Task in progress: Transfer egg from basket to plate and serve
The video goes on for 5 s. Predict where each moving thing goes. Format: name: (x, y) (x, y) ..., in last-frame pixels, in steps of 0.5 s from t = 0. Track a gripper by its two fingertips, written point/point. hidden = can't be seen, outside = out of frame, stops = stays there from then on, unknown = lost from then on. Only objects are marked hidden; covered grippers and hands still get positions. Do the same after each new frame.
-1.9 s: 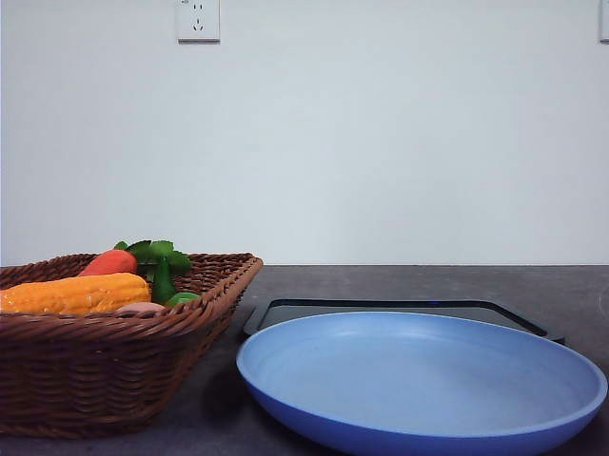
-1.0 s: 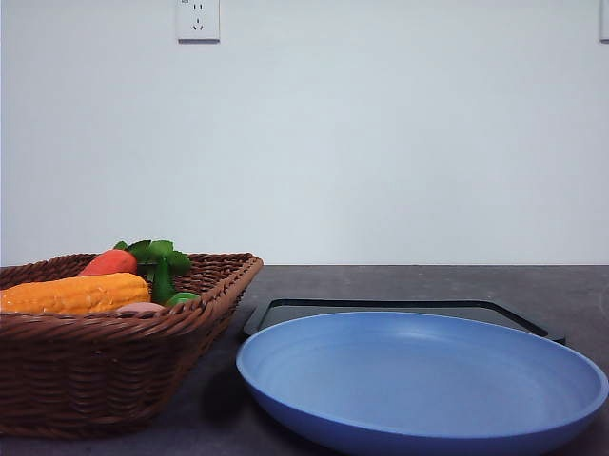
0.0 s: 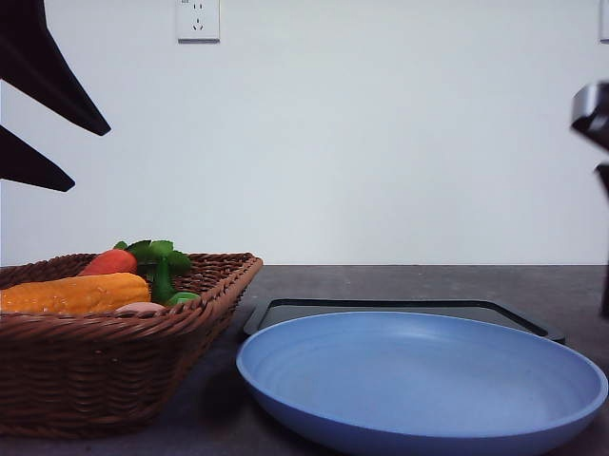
brown egg: (141, 322) (141, 322) (141, 322) (141, 322) (141, 322) (134, 323) (198, 207) (357, 157) (409, 220) (423, 248) (442, 290)
blue plate: (422, 382) (425, 369) (429, 357) (476, 304) (490, 284) (491, 281) (489, 282) (478, 272) (487, 281) (486, 292) (449, 303)
robot's left gripper: (77, 180)/(101, 141) (83, 180)/(106, 140) (82, 181)/(107, 138) (82, 234)/(129, 187) (120, 339)/(174, 315) (130, 359)/(155, 349) (148, 315)/(167, 306) (359, 93)/(373, 71) (431, 244)/(452, 237) (424, 237)/(465, 217) outside
robot's right gripper: outside (524, 362)/(548, 377) (520, 359)/(520, 359) (578, 280)/(578, 280) (598, 246)/(598, 246) (598, 246)/(598, 246) (598, 246)/(598, 246) (596, 247)/(596, 247) outside outside (560, 306)/(560, 306)

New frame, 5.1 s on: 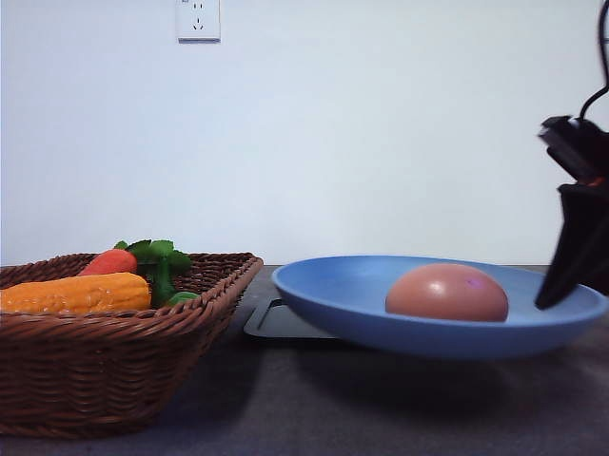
brown egg: (446, 300) (421, 298) (408, 299) (406, 301) (401, 301) (402, 301) (409, 301) stops
blue plate: (440, 305) (414, 300) (405, 302) stops
robot's left gripper: outside outside outside outside outside (72, 126)/(72, 126) (2, 133)/(2, 133) outside outside outside outside
robot's right gripper: (535, 308)/(535, 308) (486, 291)/(486, 291) (476, 298)/(492, 311) (504, 257)/(522, 270) (535, 171)/(535, 171) (497, 111)/(497, 111) (516, 151)/(516, 151) (523, 183)/(523, 183) stops

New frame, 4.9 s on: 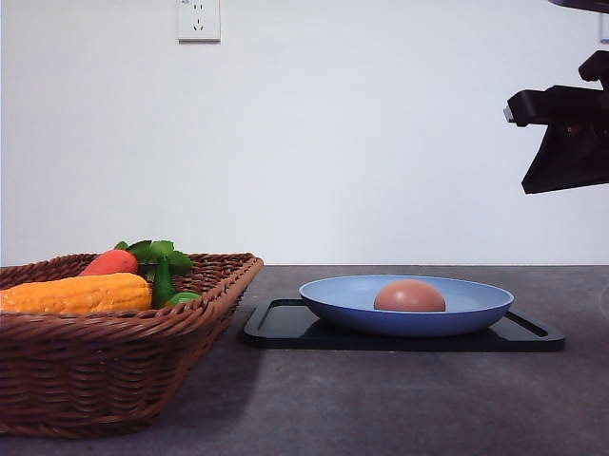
robot's right gripper: (523, 183)/(523, 183) (523, 183)/(523, 183) (538, 157)/(538, 157) outside outside outside stops

